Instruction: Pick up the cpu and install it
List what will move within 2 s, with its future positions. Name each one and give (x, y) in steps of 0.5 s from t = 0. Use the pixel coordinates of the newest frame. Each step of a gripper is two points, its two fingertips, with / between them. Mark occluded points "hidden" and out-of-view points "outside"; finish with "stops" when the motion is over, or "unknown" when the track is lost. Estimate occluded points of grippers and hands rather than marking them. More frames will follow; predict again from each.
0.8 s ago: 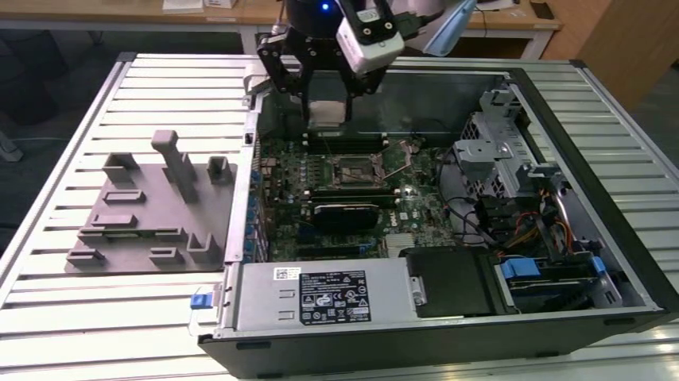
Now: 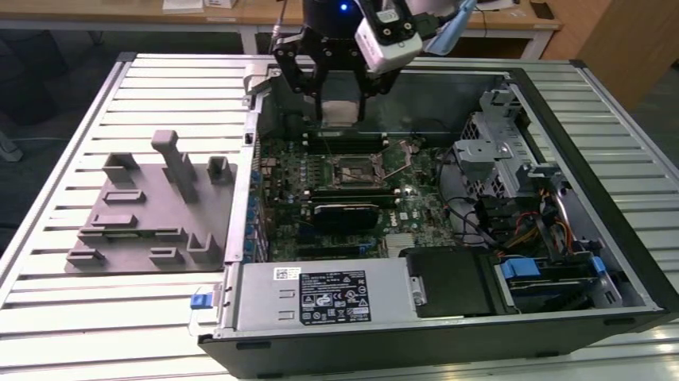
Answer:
silver square CPU: (339, 112) (347, 112) (355, 112) (359, 117) (361, 122)
gripper: (357, 117)/(322, 116) (365, 117)/(329, 116) (372, 117)/(337, 116) (377, 120)/(342, 119) (378, 126)/(344, 126)

